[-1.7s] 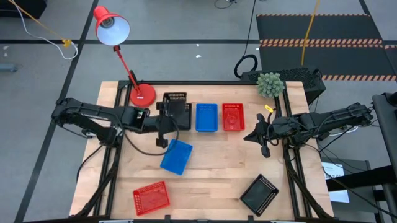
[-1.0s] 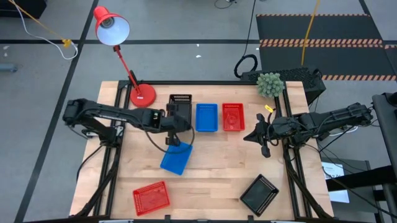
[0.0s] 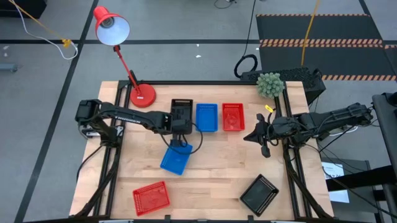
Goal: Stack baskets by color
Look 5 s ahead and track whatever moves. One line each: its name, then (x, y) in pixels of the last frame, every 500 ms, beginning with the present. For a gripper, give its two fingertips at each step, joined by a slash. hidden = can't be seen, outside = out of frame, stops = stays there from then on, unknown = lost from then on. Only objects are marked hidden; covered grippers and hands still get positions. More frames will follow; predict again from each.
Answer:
blue plastic basket: (177, 157) (177, 157) (177, 157) (177, 157) (177, 157) (177, 157) (179, 155) (185, 147) (189, 138) stops
robot's left gripper: (184, 126)/(184, 126) (182, 122)/(182, 127) (184, 132)/(184, 139) (176, 162)/(175, 170) (174, 168)/(173, 177) (169, 165)/(168, 172) (170, 166)/(170, 166) (181, 164)/(181, 164) (185, 151)/(185, 152) (187, 153)/(187, 154) (189, 155)/(189, 155)
robot's right gripper: (244, 139)/(244, 139) (244, 139)/(244, 139) (244, 139)/(244, 139) (243, 140)/(243, 140) (239, 139)/(239, 139) (234, 143)/(234, 143) (220, 152)/(220, 152) (195, 168)/(194, 162) (194, 161)/(194, 154) (194, 157)/(194, 151) (195, 153)/(195, 150)

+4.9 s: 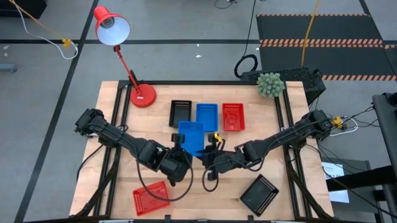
blue plastic basket: (191, 138) (190, 137) (190, 136) (195, 136) (198, 127) (202, 117) (203, 114) (205, 111) stops
robot's left gripper: (189, 155)/(189, 155) (190, 156)/(190, 156) (194, 153)/(193, 161) (188, 151)/(189, 160) (175, 150)/(177, 159) (165, 151)/(167, 159) (165, 151)/(167, 159) (168, 154)/(169, 162) (175, 163)/(174, 171) (178, 162)/(177, 169) (185, 164)/(183, 171)
robot's right gripper: (195, 153)/(196, 150) (196, 152)/(196, 151) (197, 150)/(197, 150) (204, 149)/(204, 149) (206, 140)/(205, 140) (207, 131)/(207, 130) (209, 124)/(209, 123) stops

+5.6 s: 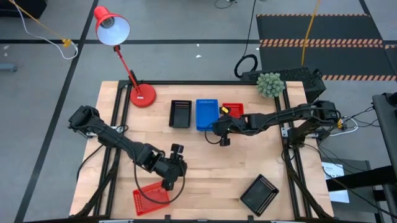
black plastic basket: (259, 195) (259, 195) (259, 195) (259, 195) (259, 195) (259, 195) (259, 195) (259, 195) (259, 195) (252, 191) (241, 186)
robot's left gripper: (186, 164)/(184, 172) (187, 164)/(185, 171) (188, 166)/(186, 174) (186, 181)/(184, 189) (194, 182)/(192, 190) (195, 181)/(193, 189) (197, 184)/(195, 192) (198, 184)/(195, 193) (197, 184)/(195, 193) (197, 184)/(195, 193) (203, 186)/(201, 195)
robot's right gripper: (212, 125)/(212, 124) (212, 127)/(212, 123) (210, 134)/(210, 126) (233, 172)/(232, 163) (248, 203)/(248, 193) (253, 216)/(253, 207) (257, 221)/(258, 212) (253, 219)/(254, 210) (251, 217)/(251, 209) (249, 211)/(249, 207) (243, 206)/(243, 206)

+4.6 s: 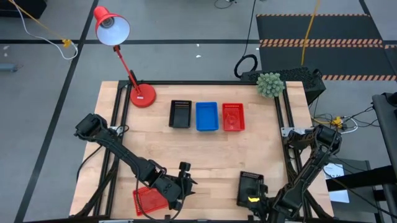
black plastic basket: (251, 190) (239, 185) (233, 182) (226, 179) (223, 177) (221, 175) (219, 172) (218, 172) (214, 174) (207, 168) (196, 148)
robot's left gripper: (197, 184)/(195, 193) (206, 187)/(204, 196) (210, 187)/(207, 201) (212, 183)/(210, 196) (212, 182)/(208, 197) (212, 181)/(209, 196) (217, 184)/(213, 197) (213, 184)/(212, 191) (210, 189)/(210, 189) (197, 189)/(196, 190) (179, 165)/(179, 165)
robot's right gripper: (249, 210)/(249, 208) (240, 204)/(240, 203) (226, 197)/(226, 197) (225, 196)/(225, 196) (224, 196)/(224, 195) (224, 194)/(224, 194) (220, 189)/(220, 188) (216, 186)/(216, 186) (214, 197)/(214, 190) (227, 206)/(226, 193) (229, 202)/(228, 193)

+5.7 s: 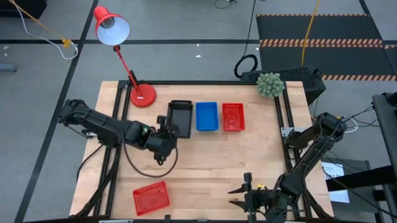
black plastic basket: (180, 121) (181, 117) (182, 114) stops
robot's left gripper: (174, 136)/(174, 137) (177, 132)/(177, 132) (177, 126)/(177, 126) (176, 124)/(176, 124) (176, 123)/(176, 124) (177, 119)/(177, 126) (179, 121)/(179, 123) (178, 123)/(178, 123) (180, 129)/(180, 129) (171, 172)/(171, 174) (163, 201)/(160, 209)

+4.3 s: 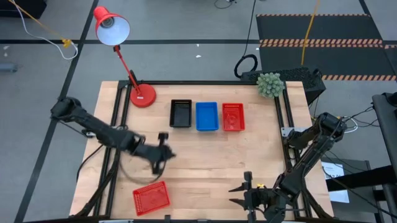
red plastic basket: (151, 198) (151, 198) (151, 198) (151, 198) (159, 191) (179, 175) (203, 150) (211, 131) stops
robot's left gripper: (176, 155)/(176, 155) (167, 192)/(165, 199) (148, 209)/(144, 216) (136, 200)/(133, 204) (138, 193)/(136, 196) (162, 183)/(161, 183) (189, 167)/(189, 167) (197, 142)/(197, 143) (197, 144)/(197, 144) (198, 149)/(198, 149) (200, 150)/(200, 151)
robot's right gripper: (229, 199)/(229, 192) (226, 196)/(226, 189) (226, 196)/(225, 189) (226, 196)/(225, 189) (225, 196)/(225, 189) (218, 188)/(218, 181) (210, 185)/(211, 177) (207, 163)/(209, 156) (205, 154)/(207, 148) (208, 151)/(210, 145) (209, 150)/(209, 149)

